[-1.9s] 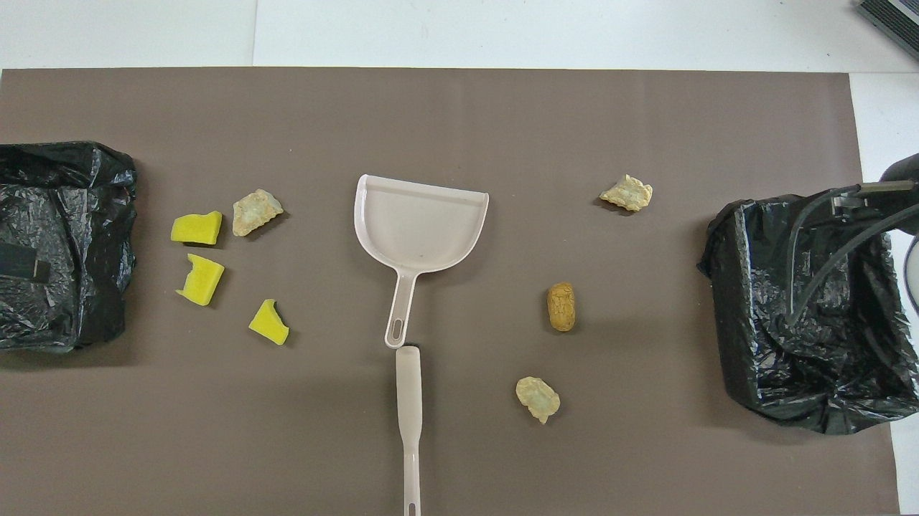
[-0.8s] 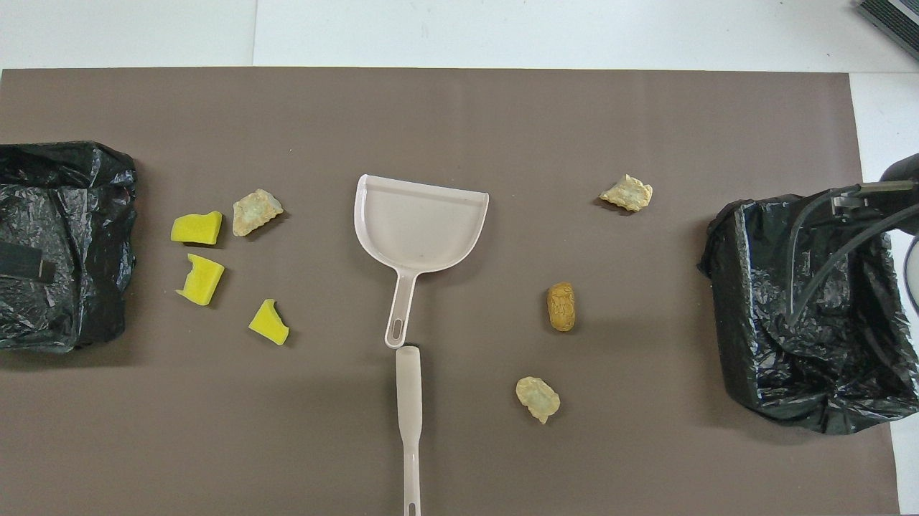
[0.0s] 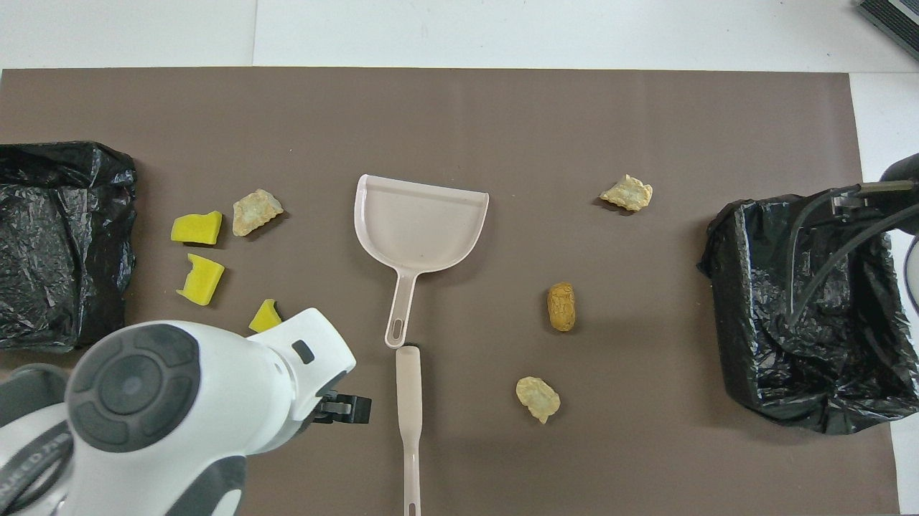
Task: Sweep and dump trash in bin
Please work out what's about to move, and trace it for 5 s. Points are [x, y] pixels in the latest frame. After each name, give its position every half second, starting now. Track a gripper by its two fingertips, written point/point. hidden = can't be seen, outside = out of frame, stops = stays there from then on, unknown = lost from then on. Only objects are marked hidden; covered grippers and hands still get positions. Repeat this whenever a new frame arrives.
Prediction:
beige hand brush: [409, 427] [409, 427] [409, 427] [408, 427] [402, 428] [325, 425] [203, 372] [121, 302] [153, 268] [162, 283] [188, 304]
yellow sponge piece: [197, 228] [197, 228] [197, 228] [197, 228] [197, 228] [197, 228] [197, 228] [197, 228] [197, 228] [198, 230] [227, 259]
yellow sponge piece: [201, 280] [201, 280] [201, 280] [201, 280] [201, 280] [201, 280] [201, 280] [201, 280] [201, 280] [202, 282] [230, 300]
robot's left gripper: [345, 405]/[275, 397] [406, 435]/[344, 434] [432, 452]/[375, 456] [436, 467]/[390, 470] [416, 469]/[401, 470] [362, 470]/[345, 473] [211, 422]/[191, 424] [110, 335]/[91, 336] [156, 304]/[140, 304] [164, 317]/[148, 317] [194, 342]/[179, 342]
robot's right gripper: [870, 223]/[793, 224] [870, 223]/[793, 224] [870, 223]/[793, 224] [870, 223]/[793, 224] [870, 223]/[793, 224] [863, 233]/[788, 232] [703, 235]/[638, 230] [525, 263]/[465, 250] [446, 290]/[393, 276] [429, 297]/[385, 285] [423, 315]/[381, 305]

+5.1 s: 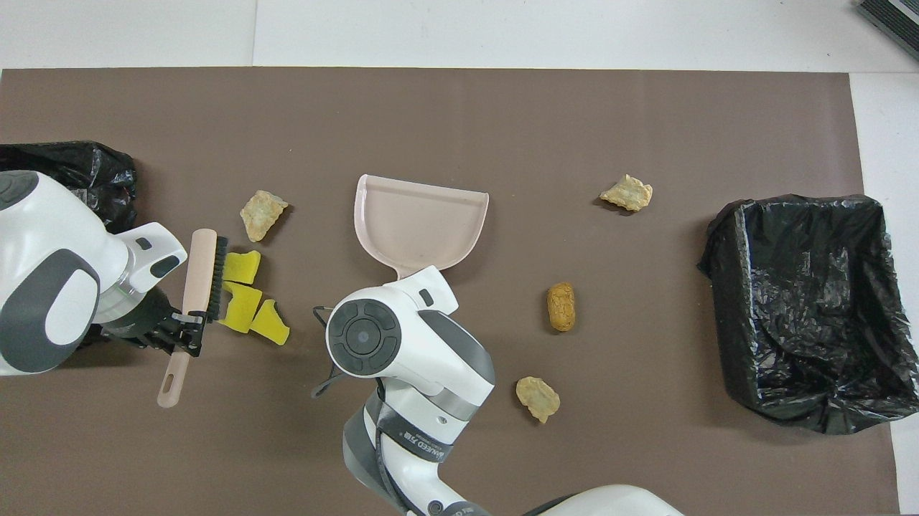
beige dustpan: [418, 238] [428, 222] [465, 195] [481, 211] [501, 259] [498, 277] [472, 284] [463, 283] [459, 280] [449, 280] [444, 279]
beige hand brush: [195, 310] [168, 274] [182, 217] [205, 230] [219, 281] [211, 296] [186, 351] [258, 357] [353, 352] [336, 320] [267, 288]
yellow sponge piece: [235, 267] [221, 264] [221, 264] [221, 273] [219, 300] [217, 304] [217, 304] [290, 296] [380, 287] [411, 273] [416, 267]
yellow sponge piece: [238, 305] [227, 304] [227, 304] [225, 314] [220, 343] [221, 348] [225, 347] [302, 339] [398, 329] [420, 324] [420, 321]
small yellow sponge piece: [269, 322] [269, 322] [269, 322] [269, 322] [269, 322] [269, 322] [269, 322] [336, 313] [420, 301] [448, 297] [451, 295]
bread chunk: [261, 214] [261, 214] [261, 214] [262, 224] [266, 255] [275, 258] [277, 258] [282, 257] [287, 257] hidden [289, 257]
robot's left gripper: [196, 349]/[180, 350] [176, 313]/[159, 314] [174, 255]/[160, 249] [205, 270]/[193, 263] [211, 324]/[197, 320] [143, 339]/[126, 343] [179, 391]/[163, 398] [269, 391]/[254, 395] [375, 384]/[361, 388] [395, 361]/[380, 365] [235, 316]/[218, 318]
robot's right gripper: [420, 316]/[385, 308] [423, 298]/[404, 294] [516, 263]/[497, 270] [560, 246]/[550, 263] [582, 245]/[582, 263] [558, 247]/[563, 265] [544, 264]/[545, 282] [548, 275]/[547, 294] [540, 271]/[539, 289] [526, 271]/[526, 289] [524, 267]/[524, 285]

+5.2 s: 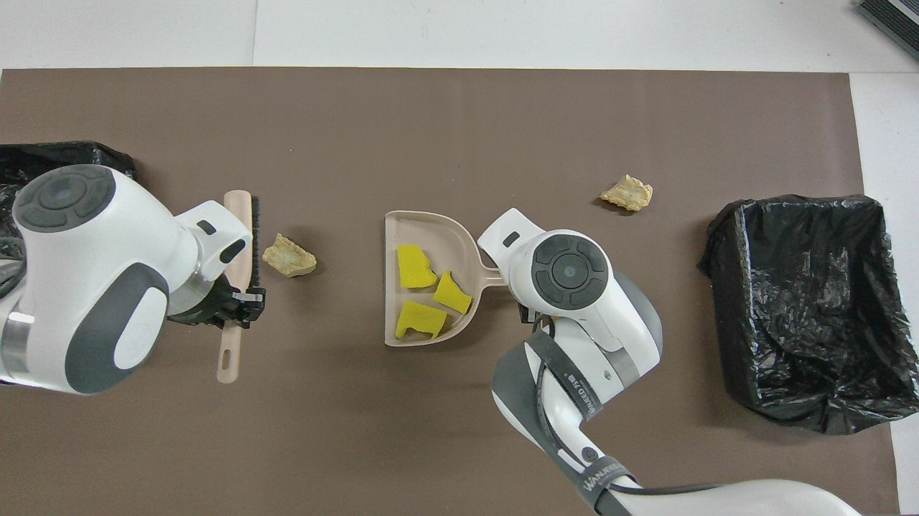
beige dustpan: [444, 278] [444, 278] [444, 278] [446, 267] [516, 234] [640, 238] [771, 250] [877, 283] [888, 289] [899, 301] [856, 288]
beige hand brush: [237, 278] [282, 288] [346, 311] [321, 293] [245, 259] [203, 256] [171, 261] [178, 273] [199, 284] [233, 301] [319, 337]
yellow sponge piece: [415, 267] [415, 267] [416, 267] [446, 244] [521, 209] [638, 209] [763, 216] [869, 245] [849, 251] [821, 275] hidden
yellow sponge piece: [419, 320] [418, 320] [418, 320] [418, 309] [483, 278] [609, 284] [745, 298] [857, 331] [842, 331] [826, 324] hidden
small yellow sponge piece: [451, 294] [450, 294] [449, 294] [445, 285] [511, 257] [636, 259] [771, 269] [883, 298] [870, 298] [863, 301] hidden
bread chunk: [289, 257] [322, 259] [379, 272] [410, 262] [483, 229] [604, 234] [733, 248] [836, 279] [791, 275] [767, 278] [767, 278]
robot's left gripper: [209, 303]/[192, 303] [276, 321]/[261, 321] [377, 356]/[362, 356] [339, 339]/[322, 340] [257, 301]/[239, 303] [195, 297]/[177, 298] [169, 307]/[151, 307] [180, 317]/[163, 318] [199, 326]/[183, 326] [230, 340]/[214, 340] [317, 370]/[301, 371]
robot's right gripper: [524, 267]/[524, 285] [523, 268]/[523, 286] [518, 270]/[517, 288] [519, 265]/[518, 284] [597, 237]/[595, 257] [730, 207]/[729, 227] [870, 223]/[872, 244] outside outside outside outside

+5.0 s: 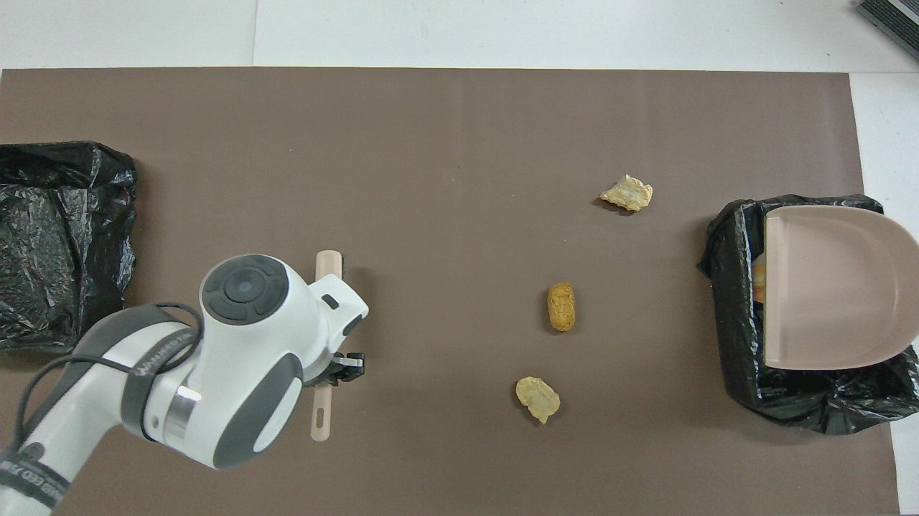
beige dustpan: [853, 287] [706, 258] [637, 233] [561, 178] [495, 176] [434, 185] [416, 185] stops
beige hand brush: [326, 340] [394, 380] [386, 380] stops
robot's left gripper: [328, 374]/[311, 375] [403, 416]/[389, 417] [399, 414]/[376, 415] [382, 364]/[326, 373] [279, 305]/[220, 317] [183, 296]/[123, 300] [100, 284]/[28, 283] [78, 282]/outside [99, 277]/[21, 274] [87, 268]/[6, 264] [86, 268]/[5, 265]
robot's right gripper: outside [819, 254]/[817, 278] [719, 261]/[707, 278] [624, 247]/[607, 256] [532, 250]/[514, 255] [442, 266]/[424, 265] [423, 256]/[398, 254] [441, 259]/[386, 255] [426, 329]/[370, 323] [422, 401]/[366, 397] [424, 428]/[371, 424]

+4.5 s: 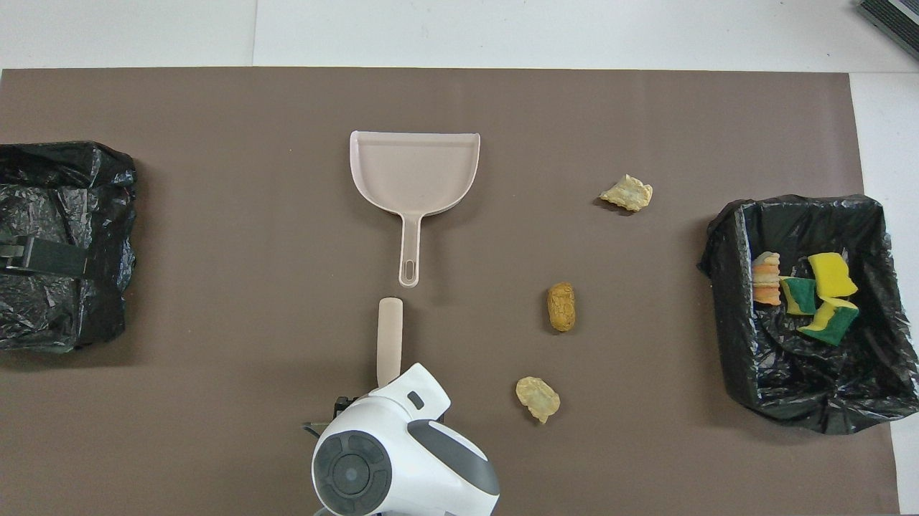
beige dustpan: [414, 185] [414, 185] [414, 185] [414, 185] [414, 185] [414, 185] [414, 185] [411, 185] [407, 186] [381, 204] [326, 251]
beige hand brush: [386, 383] [386, 383] [391, 381] [430, 367] [514, 325] [607, 270] [670, 234] [668, 239] [632, 262] [599, 300] [588, 326]
pale ragged pastry piece: [627, 193] [627, 193] [627, 193] [627, 193] [627, 193] [627, 193] [627, 193] [609, 201] [574, 217] [538, 251] [530, 260]
robot's left gripper: [87, 268]/[6, 264] [85, 268]/[4, 265] [86, 269]/[5, 265] [92, 236]/[11, 232] [267, 166]/[201, 172] [396, 197]/[339, 203] [429, 236]/[376, 237] [429, 248]/[388, 247] [397, 252]/[380, 249] [315, 236]/[302, 222] [207, 263]/[205, 243]
robot's right gripper: [423, 405]/[368, 401] [424, 428]/[371, 424] [404, 424]/[388, 423] [426, 411]/[410, 409] [528, 364]/[510, 363] [619, 305]/[601, 307] [702, 253]/[685, 257] [684, 257]/[670, 262] [647, 296]/[635, 303] [606, 338]/[594, 346] [627, 357]/[611, 362]

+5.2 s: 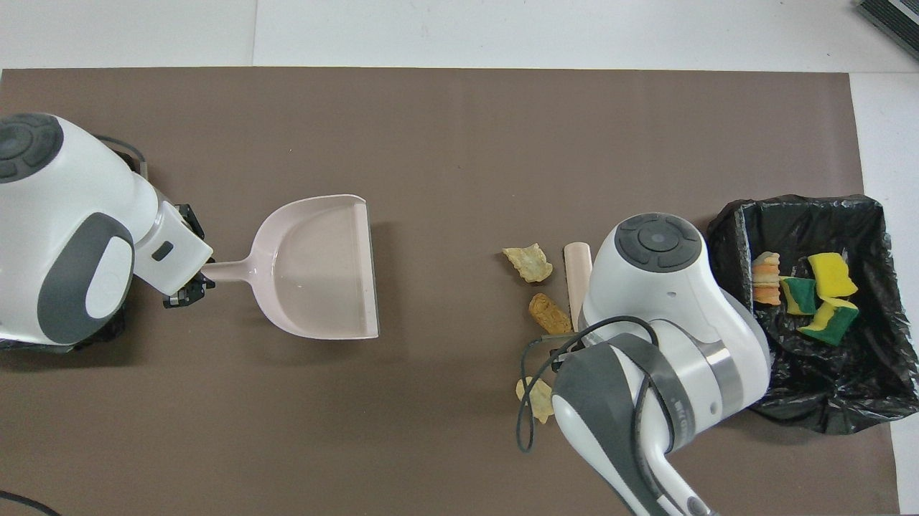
beige dustpan: [306, 268] [329, 289] [358, 294] [358, 294] [358, 294] [353, 284] [372, 292] [383, 307] [386, 303] [387, 305] [365, 278]
beige hand brush: [584, 335] [582, 397] [560, 452] [525, 433] [512, 402] [528, 357] [598, 309] [603, 300] [540, 326] [491, 333] [460, 334]
pale ragged pastry piece: [527, 264] [527, 264] [527, 264] [527, 264] [527, 264] [523, 255] [523, 255] [523, 255] [495, 263] [452, 268] [396, 242]
brown nugget: [549, 315] [549, 315] [549, 315] [549, 315] [550, 313] hidden [549, 295] [549, 295] [514, 305] [462, 316] [398, 296]
pale dumpling: [537, 398] [537, 398] [537, 398] [538, 391] [523, 358] [502, 331] [501, 330] [501, 330] [489, 334] [465, 343] [414, 319]
robot's left gripper: [208, 281]/[207, 262] [251, 308]/[250, 290] [272, 315]/[270, 297] [271, 316]/[269, 297] [271, 315]/[269, 297] [273, 314]/[268, 297] [293, 323]/[288, 306] [303, 336]/[299, 319] [308, 339]/[302, 321] [310, 340]/[305, 323] [288, 321]/[281, 305]
robot's right gripper: [604, 378]/[587, 379] [567, 462]/[550, 455] outside/[517, 511] [509, 479]/[496, 469] [484, 411]/[471, 401] [535, 382]/[518, 376] [618, 350]/[601, 351] [615, 347]/[600, 351] [563, 365]/[549, 369] [484, 377]/[469, 379] [442, 383]/[426, 383]

